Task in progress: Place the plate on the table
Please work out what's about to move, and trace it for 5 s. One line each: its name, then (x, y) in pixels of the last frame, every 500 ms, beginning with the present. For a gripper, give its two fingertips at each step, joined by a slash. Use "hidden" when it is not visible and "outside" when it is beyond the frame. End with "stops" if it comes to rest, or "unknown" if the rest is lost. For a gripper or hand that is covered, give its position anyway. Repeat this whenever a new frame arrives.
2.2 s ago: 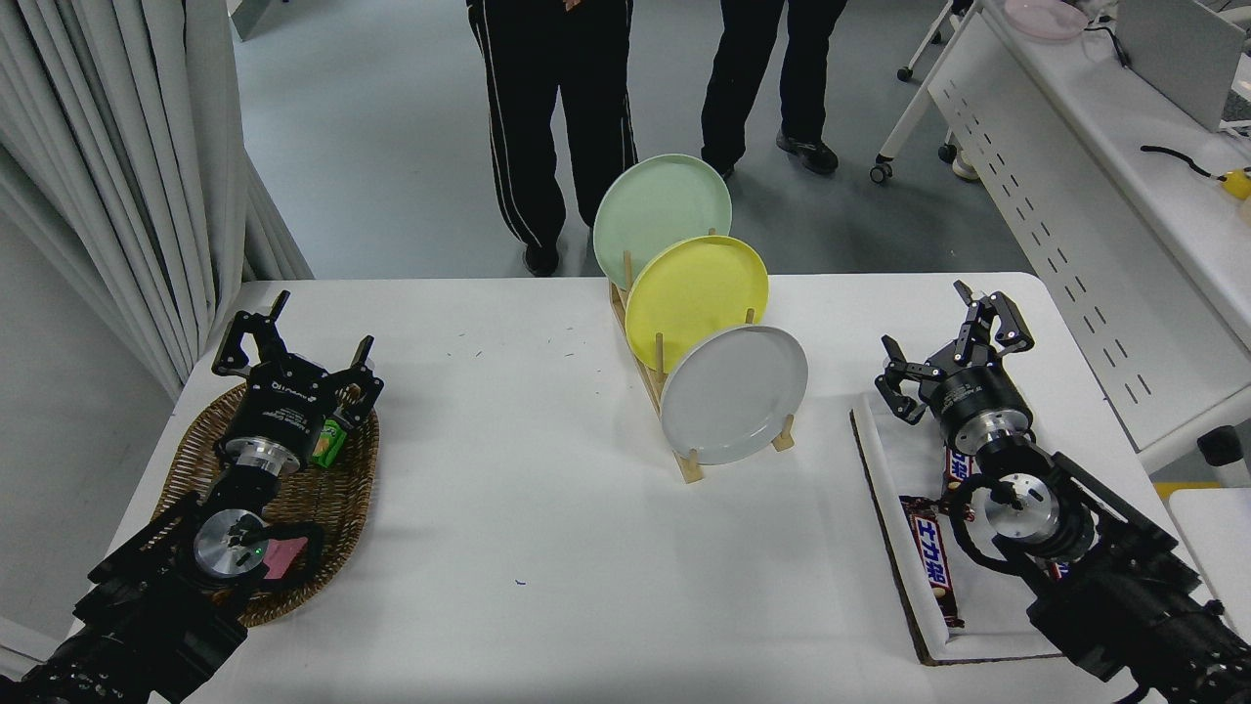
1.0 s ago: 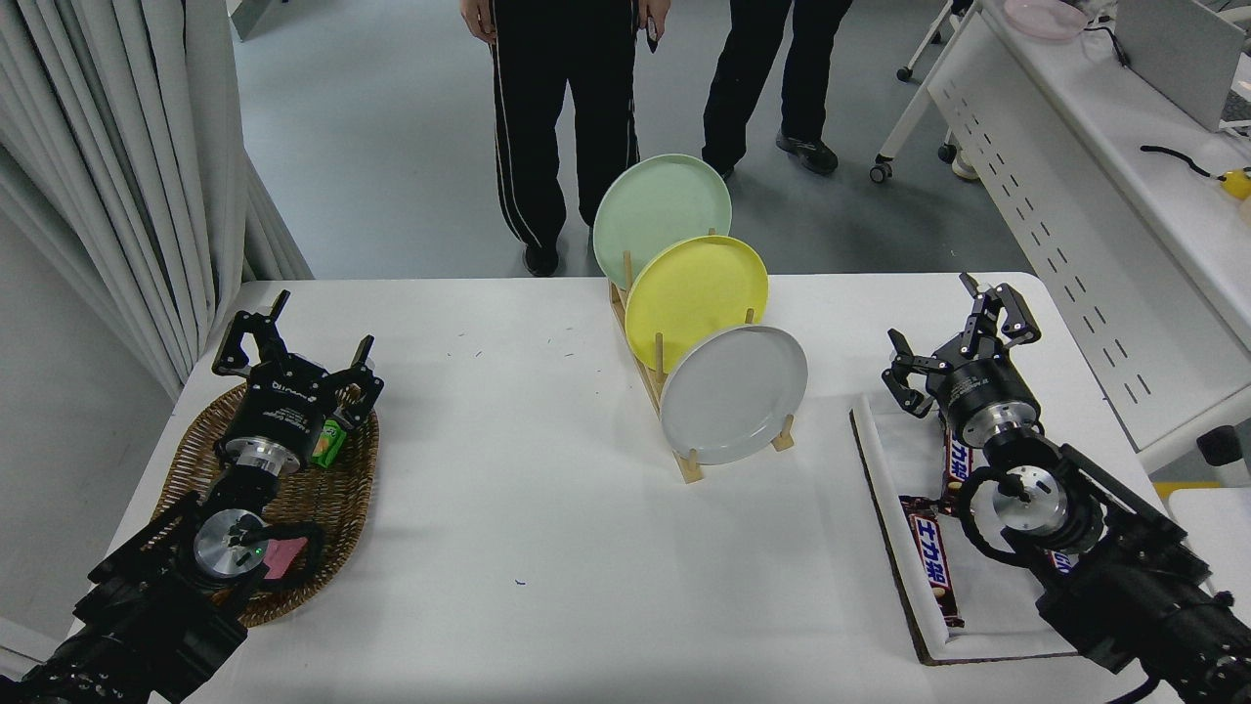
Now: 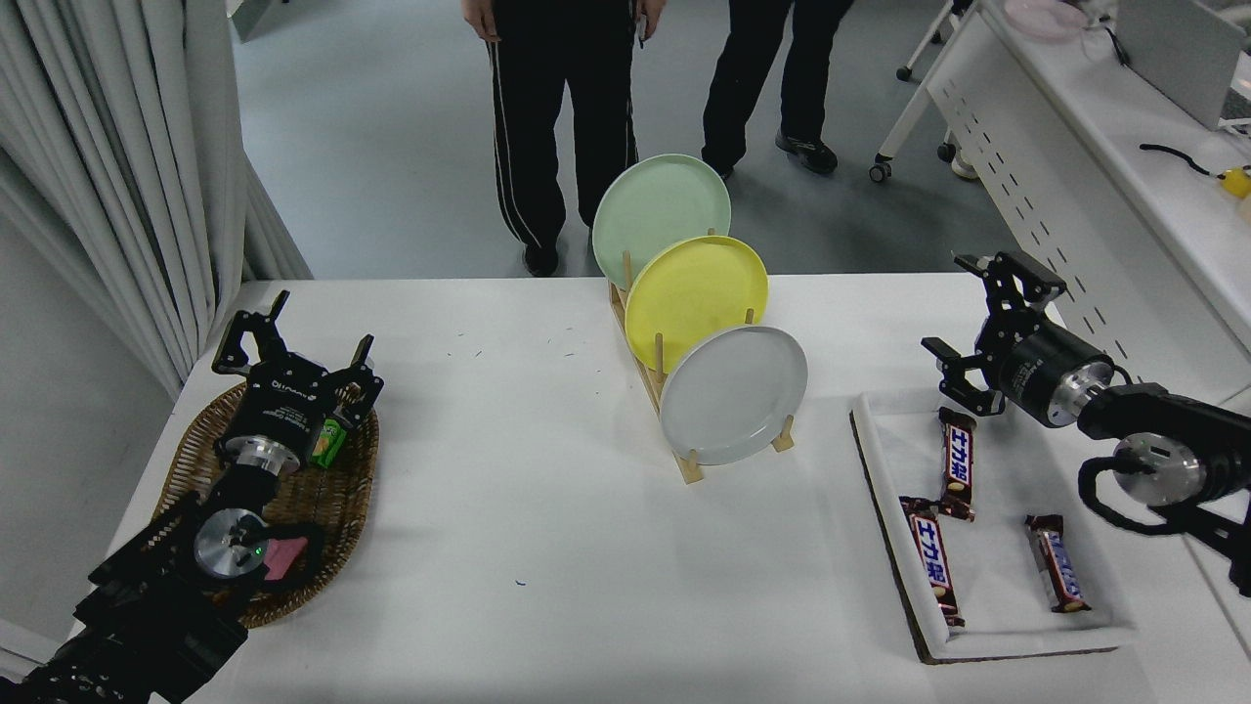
robot's right gripper: (971, 254)/(941, 330) (937, 259)/(917, 341) (836, 238)/(824, 323) (774, 256)/(781, 338) (756, 277)/(767, 354) (750, 286)/(757, 348) (745, 298)/(746, 341) (743, 298)/(743, 332) (745, 297)/(745, 327) stops

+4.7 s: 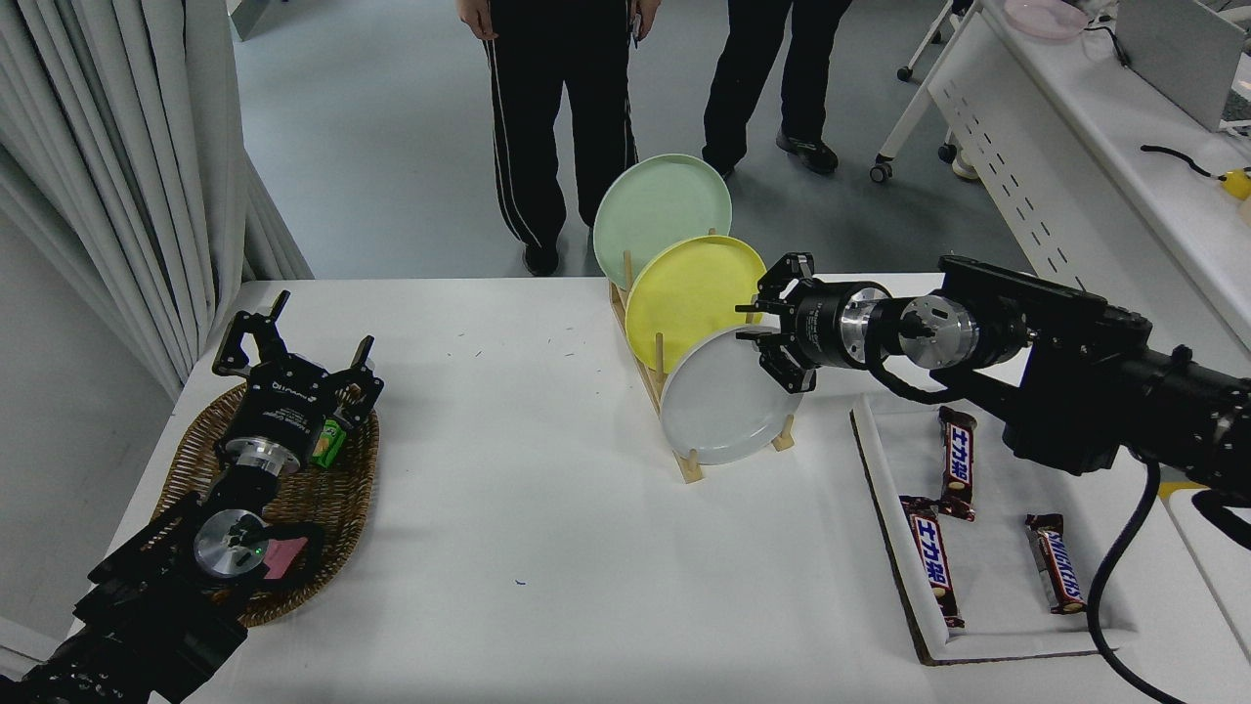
grey plate: (733, 395) (733, 395) (733, 395) (733, 395) (745, 369) (743, 311) (710, 233) (658, 253) (605, 397) (575, 547) (571, 585)
robot's right gripper: (748, 303)/(748, 324) (750, 307)/(749, 323) (750, 310)/(749, 322) (751, 313)/(750, 318) (752, 310)/(752, 310) (778, 227)/(778, 227) (756, 125)/(756, 125) (716, 129)/(716, 129) (661, 285)/(661, 285) (639, 472)/(639, 472) (643, 528)/(643, 528)

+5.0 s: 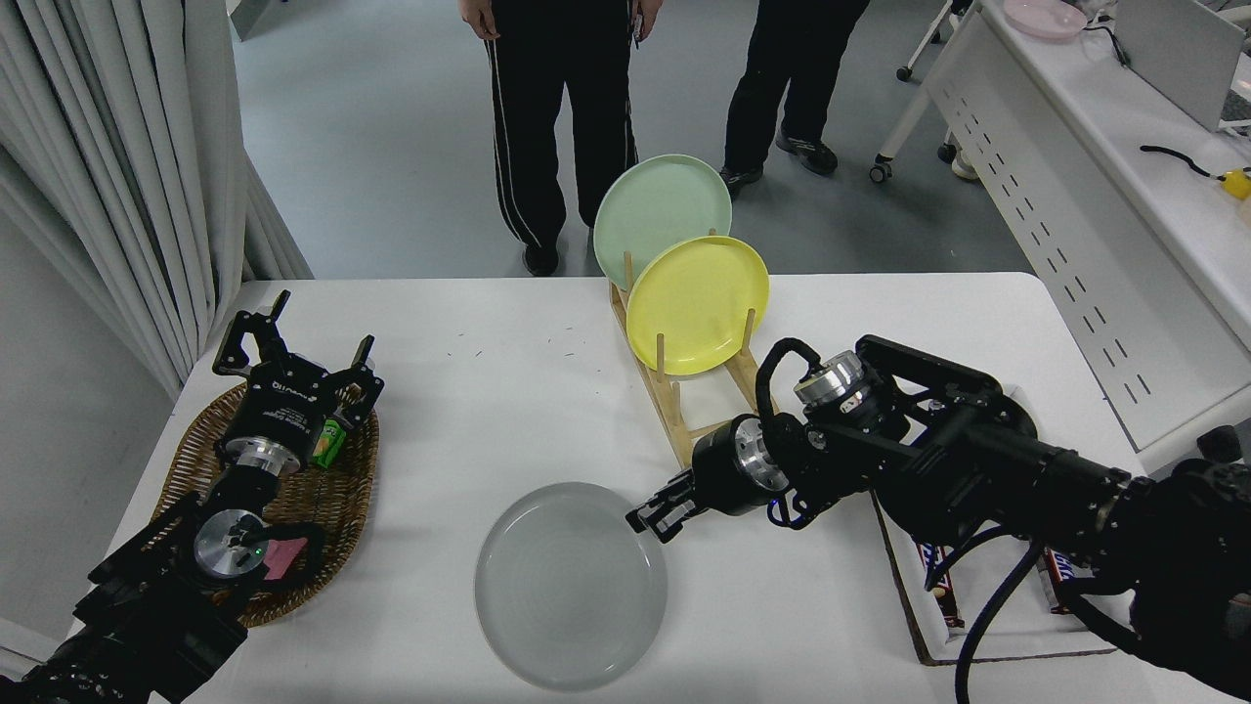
grey plate: (571, 585) (577, 598) (585, 591) (594, 587) (599, 587) (592, 591) stops
robot's right gripper: (643, 527)/(643, 527) (651, 553)/(651, 553) (660, 551)/(660, 551) (668, 547)/(668, 547) (672, 548)/(672, 548) (705, 528)/(652, 561) (651, 503)/(601, 542) (630, 295)/(586, 356) (777, 33)/(715, 117) (1007, 77)/(920, 145) (1050, 194)/(964, 245)

